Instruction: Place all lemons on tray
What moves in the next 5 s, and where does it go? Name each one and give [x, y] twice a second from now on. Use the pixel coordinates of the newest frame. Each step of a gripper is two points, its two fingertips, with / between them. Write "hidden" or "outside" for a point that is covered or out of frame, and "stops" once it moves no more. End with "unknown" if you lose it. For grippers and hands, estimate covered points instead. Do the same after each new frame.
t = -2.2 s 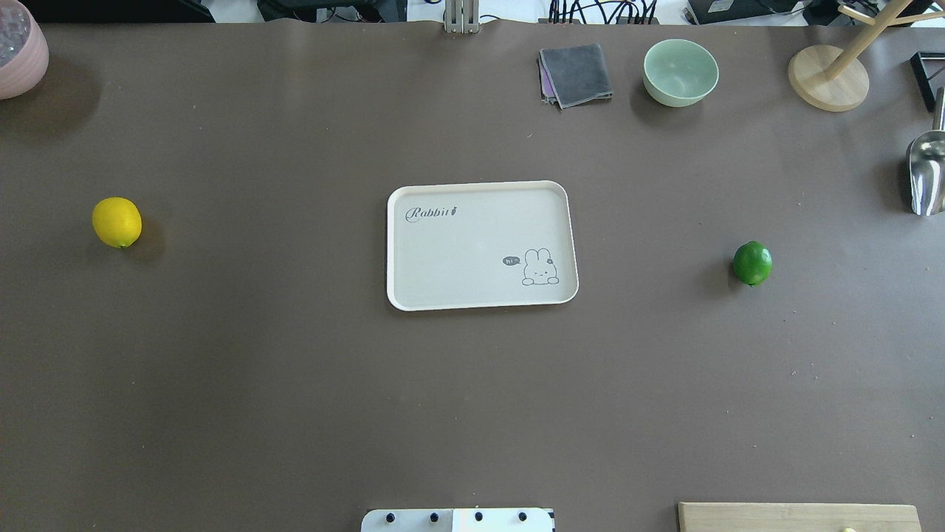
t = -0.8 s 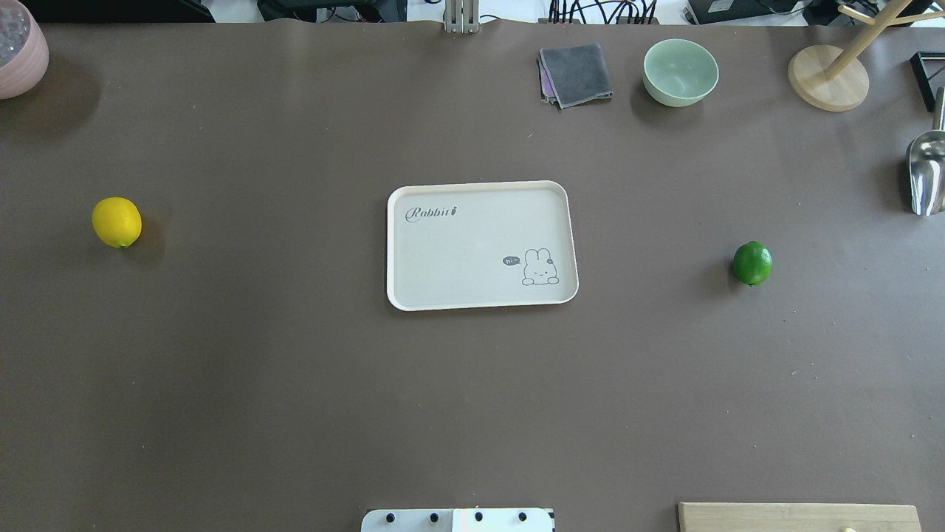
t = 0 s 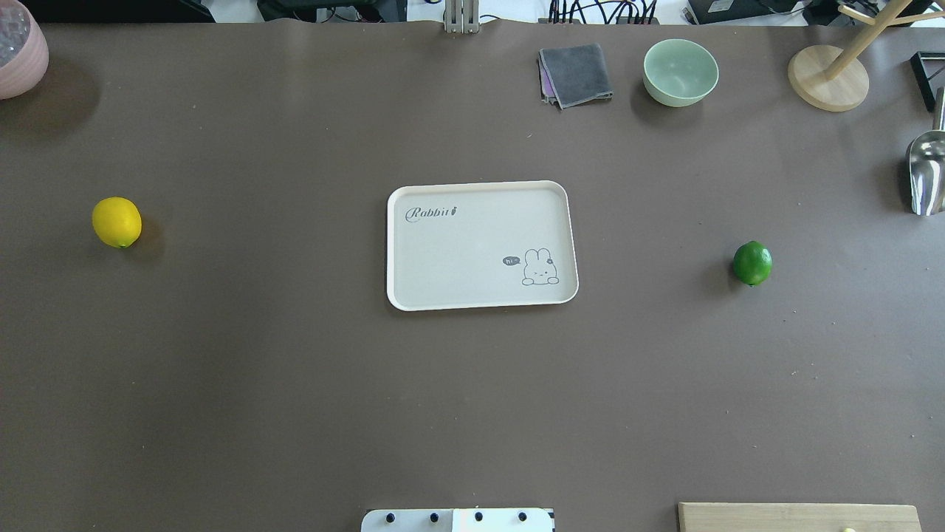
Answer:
green lemon: [752, 263] [752, 263] [752, 263] [752, 263] [752, 263] [752, 263] [743, 260] [720, 254] [626, 248] [553, 244] [530, 245]
robot's left gripper: outside outside outside outside outside outside outside outside/[16, 196] [22, 186]/[77, 189] [71, 191]/[124, 186] [76, 203]/[128, 196]
robot's right gripper: outside outside outside [853, 225]/[904, 226] [775, 231]/[828, 238] [746, 255]/[796, 260] [726, 262]/[767, 265] [707, 253]/[736, 255] [611, 241]/[640, 247] [533, 240]/[564, 245] [511, 244]/[542, 247]

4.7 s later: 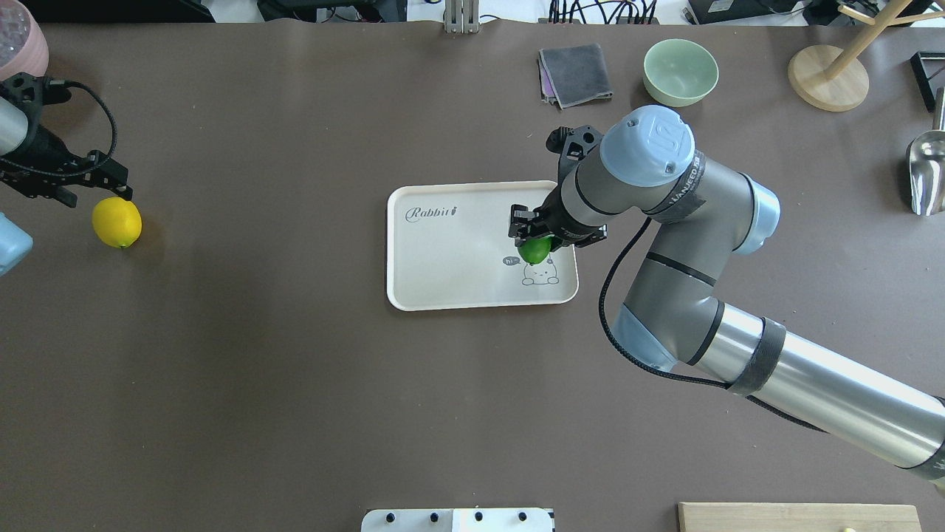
yellow lemon: [117, 222] [117, 222] [119, 222] [156, 206] [265, 190] [383, 217] [406, 227] [429, 237] stops
robot's left gripper: [77, 198]/[129, 192] [85, 211]/[137, 203] [98, 219]/[146, 213] [141, 203]/[177, 196] [252, 187]/[287, 176] [369, 216]/[405, 204] [413, 233]/[449, 222] [413, 236]/[457, 223] [367, 226]/[419, 217] [187, 189]/[246, 197] outside
robot's right gripper: [520, 242]/[550, 246] [511, 244]/[541, 248] [504, 237]/[553, 244] [516, 220]/[568, 228] [584, 197]/[636, 204] [658, 202]/[710, 206] [691, 217]/[744, 221] [695, 221]/[748, 225] [718, 225]/[771, 226] [826, 210]/[881, 208] outside

